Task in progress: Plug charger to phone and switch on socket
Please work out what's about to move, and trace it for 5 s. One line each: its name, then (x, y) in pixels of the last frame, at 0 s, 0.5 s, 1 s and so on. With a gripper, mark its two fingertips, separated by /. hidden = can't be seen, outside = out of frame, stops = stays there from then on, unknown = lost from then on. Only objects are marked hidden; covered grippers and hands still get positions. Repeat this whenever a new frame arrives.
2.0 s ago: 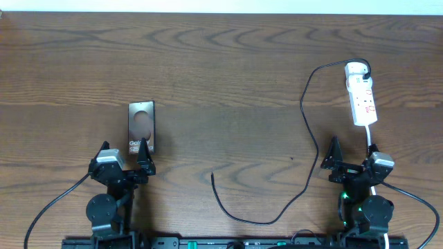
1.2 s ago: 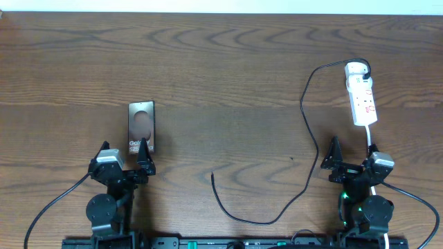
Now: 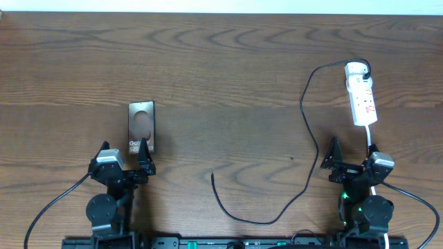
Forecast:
robot's left gripper: (111, 142)/(145, 140) (112, 133)/(147, 133) (105, 83)/(139, 78) (123, 106)/(153, 99) (120, 116)/(151, 110) (121, 119)/(151, 114) (129, 124)/(158, 120) (128, 130)/(157, 126) stops

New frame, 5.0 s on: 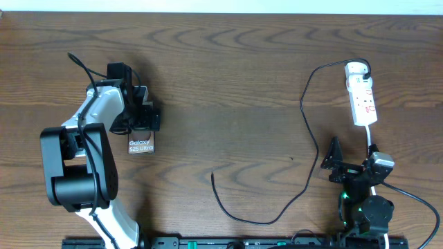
Galaxy smartphone: (141, 127) (141, 127) (141, 127) (141, 127) (141, 127) (138, 127) (138, 127) (138, 127) (140, 128) (155, 109) (175, 99)
robot's left gripper: (128, 128)/(157, 128) (128, 126)/(157, 128) (127, 126)/(157, 128) (127, 127)/(156, 129) (127, 127)/(156, 129) (128, 128)/(152, 129) (130, 128)/(151, 129) (130, 128)/(151, 129) (131, 131)/(152, 132) (142, 109)/(163, 105) (182, 109)/(186, 86)

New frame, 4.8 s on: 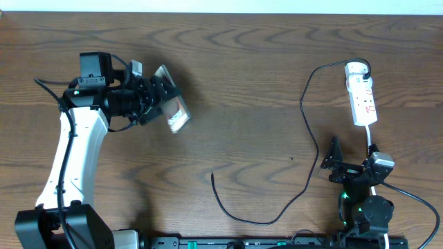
Galaxy smartphone: (171, 99) (181, 99) (188, 99) (176, 102) (166, 109) (166, 110) (164, 109) (167, 109) (176, 112) (182, 112) (184, 111)
robot's left gripper: (166, 107)/(179, 91) (190, 110)/(189, 82) (190, 108)/(189, 79) (169, 112)/(176, 89) (160, 116)/(173, 96) (160, 116)/(171, 95) (162, 118)/(167, 94) (165, 119)/(168, 95) (174, 120)/(178, 96) (181, 121)/(185, 96) (183, 120)/(187, 96)
robot's right gripper: (336, 138)/(371, 145) (336, 138)/(371, 145) (336, 138)/(371, 145) (336, 138)/(371, 145) (337, 137)/(372, 144) (328, 118)/(361, 114) (251, 76)/(259, 73) (199, 95)/(207, 102) (185, 105)/(194, 108) (182, 112)/(189, 112) (184, 114)/(189, 114)

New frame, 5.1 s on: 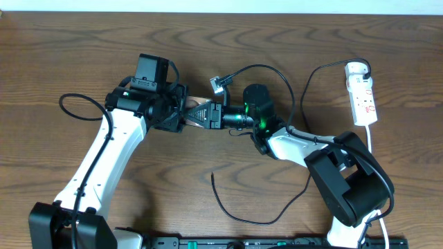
Galaxy smartphone: (184, 111) (185, 111) (191, 108) (198, 105) (208, 98) (234, 72) (239, 60) (219, 68) (209, 74) (198, 80) (195, 81)
robot's left gripper: (183, 120)/(187, 96) (183, 120)/(187, 95) (183, 120)/(187, 96) (181, 124)/(189, 94) (188, 98)/(201, 71) (187, 63)/(199, 45) (189, 74)/(194, 59) (186, 73)/(188, 57) (180, 72)/(183, 55) (177, 68)/(177, 62) (176, 65)/(176, 64)
robot's right gripper: (185, 114)/(188, 114) (186, 113)/(188, 113) (187, 113)/(188, 113) (189, 112)/(189, 112) (212, 100)/(212, 100) (251, 73)/(251, 73) (248, 61)/(248, 61) (218, 75)/(218, 75) (207, 81)/(207, 81) (200, 86)/(200, 86) (199, 85)/(199, 85)

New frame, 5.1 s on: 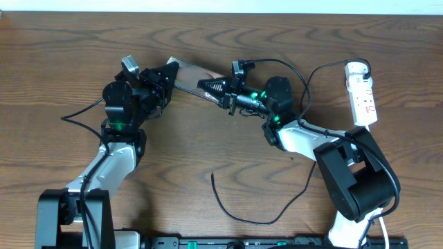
Galaxy smartphone: (195, 80) (190, 80) (148, 76) (123, 89) (121, 94) (116, 99) (107, 100) stops
robot's left gripper: (176, 65)/(176, 64) (171, 64)/(171, 64) (120, 59)/(120, 58) (102, 72)/(102, 72) (100, 76)/(100, 75) (96, 80)/(95, 80) (85, 83)/(84, 82) stops
robot's right gripper: (199, 85)/(199, 85) (203, 72)/(203, 87) (225, 73)/(229, 88) (217, 103)/(235, 117) (208, 143)/(240, 140) (203, 166)/(232, 160) (209, 182)/(231, 178) (208, 187)/(226, 184) (211, 187)/(224, 185) (209, 186)/(221, 184) (212, 184)/(220, 183)

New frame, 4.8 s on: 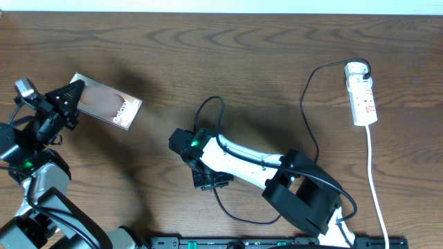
Galaxy smartphone: (105, 101) (105, 101) (105, 101) (107, 104) (112, 108) (145, 114) (150, 111) (151, 112) (151, 114) (155, 114) (158, 113)
black charger cable: (315, 161) (316, 160) (318, 160) (315, 158) (313, 156) (308, 155) (302, 153) (298, 153) stops
robot's left gripper: (82, 83)/(82, 83) (82, 83)/(82, 83) (82, 83)/(82, 83) (83, 83)/(82, 83) (92, 87)/(92, 86) (136, 89)/(136, 89) (138, 86)/(138, 86) (136, 83)/(136, 83) (140, 89)/(140, 89) (150, 85)/(149, 85) (150, 86)/(150, 86)
robot's right gripper: (211, 186)/(219, 184) (213, 183)/(219, 182) (216, 182)/(216, 182) (202, 165)/(202, 165) (210, 146)/(210, 146) (202, 151)/(202, 151) (192, 154)/(192, 154) (188, 162)/(188, 162) (187, 161)/(187, 161) (185, 157)/(185, 157) (185, 157)/(185, 157)

